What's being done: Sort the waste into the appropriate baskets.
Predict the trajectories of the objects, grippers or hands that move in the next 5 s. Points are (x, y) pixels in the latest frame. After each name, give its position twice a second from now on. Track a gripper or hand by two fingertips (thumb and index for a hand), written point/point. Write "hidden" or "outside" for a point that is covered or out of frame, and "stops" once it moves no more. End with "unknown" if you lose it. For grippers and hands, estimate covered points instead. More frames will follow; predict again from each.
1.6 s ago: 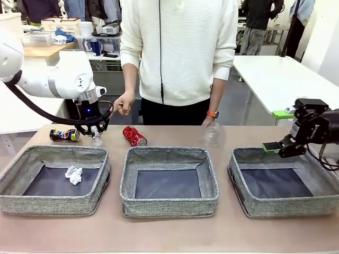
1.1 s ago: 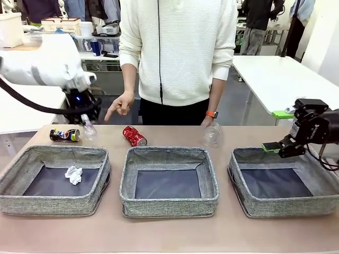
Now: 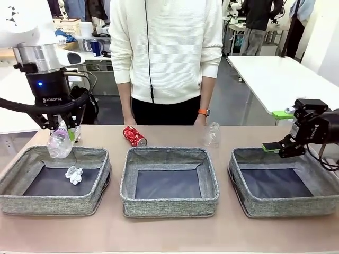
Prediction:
clear plastic bottle with blue cap and pink label: (60, 141) (119, 108) (178, 76) (179, 57) (175, 53) (175, 53) (175, 53) (175, 53) (175, 53) (175, 53) (178, 63)
hand on the left: (134, 129)/(129, 134) (138, 129)/(133, 134) (142, 129)/(137, 134) (150, 128)/(145, 134) (150, 128)/(144, 134) (146, 128)/(141, 134) (146, 124)/(142, 130) (152, 118)/(148, 124) (169, 112)/(162, 124) (173, 113)/(164, 126) (173, 113)/(164, 126)
hand on the right: (194, 128)/(198, 134) (199, 128)/(202, 134) (203, 128)/(207, 134) (211, 128)/(215, 135) (210, 128)/(213, 135) (205, 128)/(208, 134) (203, 128)/(206, 134) stops
robot's left gripper: (72, 140)/(64, 141) (125, 133)/(116, 133) (181, 77)/(171, 80) (187, 59)/(176, 60) (178, 58)/(168, 58) (180, 58)/(169, 58) (180, 58)/(169, 58) (180, 58)/(169, 58) (180, 58)/(169, 58) (180, 58)/(169, 58) (182, 66)/(172, 66)

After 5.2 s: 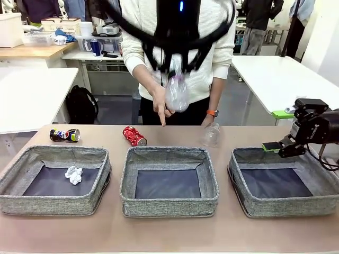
clear plastic bottle with blue cap and pink label: (177, 88) (169, 134) (163, 166) (162, 171) (162, 176) (165, 181) (168, 184) stops
hand on the left: (173, 113)/(164, 126) (172, 113)/(163, 126) (172, 113)/(163, 126) (171, 113)/(162, 126) (170, 113)/(162, 125) outside (137, 127)/(132, 132) (134, 127)/(129, 133) (132, 128)/(127, 134) (134, 129)/(129, 134) (135, 121)/(131, 126)
hand on the right: (202, 126)/(205, 133) (202, 126)/(205, 133) (202, 126)/(205, 133) (202, 126)/(205, 133) (201, 126)/(204, 133) (200, 126)/(203, 133) (197, 127)/(200, 133) (193, 127)/(196, 134) (193, 128)/(197, 134) (195, 128)/(199, 134) (199, 128)/(202, 134)
robot's left gripper: (181, 87)/(171, 87) (168, 146)/(161, 146) (169, 163)/(162, 163) (179, 159)/(152, 160) (177, 160)/(154, 160) (183, 157)/(153, 158) (182, 138)/(154, 145) (94, 107)/(83, 132) (29, 73)/(36, 107) (34, 96)/(40, 129) (29, 86)/(36, 120)

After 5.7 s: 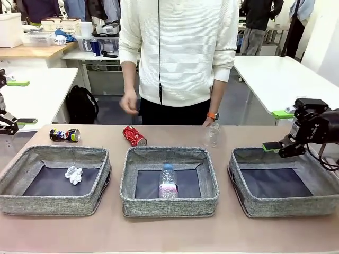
hand on the left: (136, 111)/(134, 114) (99, 110)/(79, 115) (100, 111)/(80, 117) (100, 111)/(79, 117) (101, 111)/(81, 118) (102, 112)/(82, 119) stops
robot's left gripper: (30, 87)/(37, 120) (30, 87)/(37, 120) (30, 87)/(37, 120) (48, 98)/(45, 119) (71, 107)/(54, 106) (71, 113)/(52, 110) (49, 130)/(40, 122) (56, 124)/(61, 113) (48, 128)/(55, 117) (45, 130)/(55, 119) (56, 139)/(65, 129)

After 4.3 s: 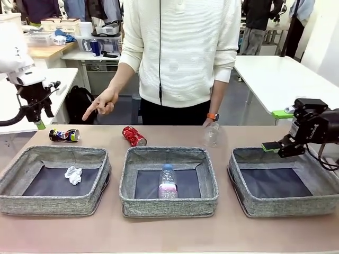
black Pepsi can: (65, 135) (65, 135) (65, 135) (65, 135) (64, 137) (64, 136) (54, 122) (31, 107) (31, 117) (49, 118) (104, 102)
hand on the left: (103, 112)/(83, 120) (103, 112)/(84, 120) (103, 113)/(84, 120) (104, 113)/(84, 120) (104, 113)/(85, 120) (104, 113)/(85, 120) (111, 113)/(102, 119) (139, 126)/(132, 131) (127, 128)/(122, 134) (131, 129)/(126, 134) (134, 129)/(128, 134)
hand on the right: (203, 128)/(206, 134) (204, 128)/(207, 134) (203, 128)/(206, 134) (203, 128)/(206, 134) (203, 128)/(206, 134) (202, 128)/(206, 134) (201, 128)/(204, 134) (195, 128)/(199, 134) (191, 127)/(194, 133) (194, 128)/(197, 134) (196, 127)/(199, 134)
robot's left gripper: (43, 129)/(53, 118) (52, 135)/(62, 125) (59, 143)/(68, 133) (62, 144)/(70, 134) (64, 142)/(66, 139) (63, 141)/(67, 137) (59, 130)/(61, 126) (37, 115)/(38, 113) (37, 122)/(38, 120) (49, 125)/(48, 124) (115, 104)/(105, 106)

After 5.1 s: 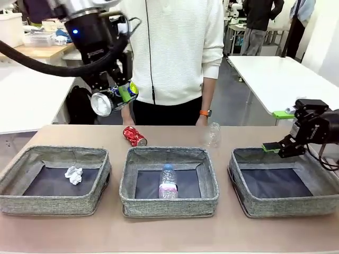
black Pepsi can: (114, 98) (133, 87) (141, 53) (145, 33) (146, 34) (146, 34) (146, 34) (146, 34) (146, 34) (146, 35) (179, 70)
hand on the left: (134, 129)/(129, 134) (145, 129)/(139, 134) stops
hand on the right: (196, 127)/(200, 134) (203, 127)/(207, 134) (205, 128)/(208, 134) (203, 128)/(207, 134) (202, 127)/(206, 134) (201, 126)/(204, 133) (194, 112)/(192, 116) (214, 109)/(227, 119) (228, 115)/(253, 129) (229, 115)/(253, 131) (231, 116)/(255, 132)
robot's left gripper: (126, 101)/(115, 103) (146, 89)/(133, 89) (154, 59)/(140, 59) (159, 41)/(144, 42) (159, 43)/(144, 44) (159, 43)/(144, 44) (159, 43)/(144, 44) (159, 43)/(144, 44) (159, 43)/(144, 44) (159, 43)/(144, 44) (193, 77)/(179, 78)
robot's right gripper: (265, 147)/(274, 116) (265, 147)/(274, 116) (265, 147)/(274, 116) (265, 147)/(274, 116) (265, 147)/(274, 116) (265, 147)/(274, 116) (265, 147)/(274, 116) (265, 147)/(274, 116) (265, 147)/(274, 116) (265, 147)/(274, 116) (310, 159)/(318, 130)

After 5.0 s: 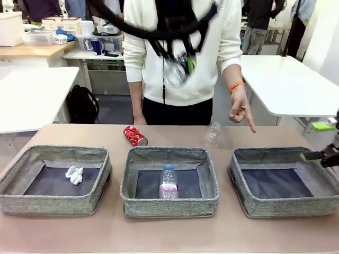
black Pepsi can: (179, 70) (232, 135) (263, 148) (268, 148) (288, 179) stops
hand on the left: (146, 128)/(140, 134) (145, 129)/(139, 134) (145, 128)/(139, 134) (144, 128)/(138, 134) (143, 128)/(138, 134) (142, 128)/(137, 134) (135, 128)/(129, 134) (129, 128)/(124, 133) (132, 128)/(126, 134) (134, 128)/(129, 134) (140, 128)/(135, 134)
hand on the right: (231, 116)/(255, 132) (230, 117)/(254, 133) (230, 117)/(254, 133) (229, 116)/(253, 132) (229, 116)/(252, 131) (227, 108)/(242, 116) (210, 119)/(219, 125) (197, 127)/(200, 133) (197, 127)/(200, 133) (197, 126)/(201, 133) (204, 127)/(207, 134)
robot's left gripper: (193, 77)/(179, 78) (244, 129)/(232, 130) (277, 146)/(264, 145) (291, 142)/(260, 139) (290, 141)/(260, 139) (280, 132)/(248, 130) (204, 89)/(173, 96) (124, 69)/(103, 93) (59, 85)/(62, 119) (34, 85)/(48, 119) (40, 87)/(52, 120)
robot's right gripper: (310, 159)/(318, 130) outside outside outside outside outside (308, 138)/(318, 111) (266, 118)/(276, 90) (259, 100)/(270, 66) (262, 105)/(270, 71) (262, 104)/(270, 70)

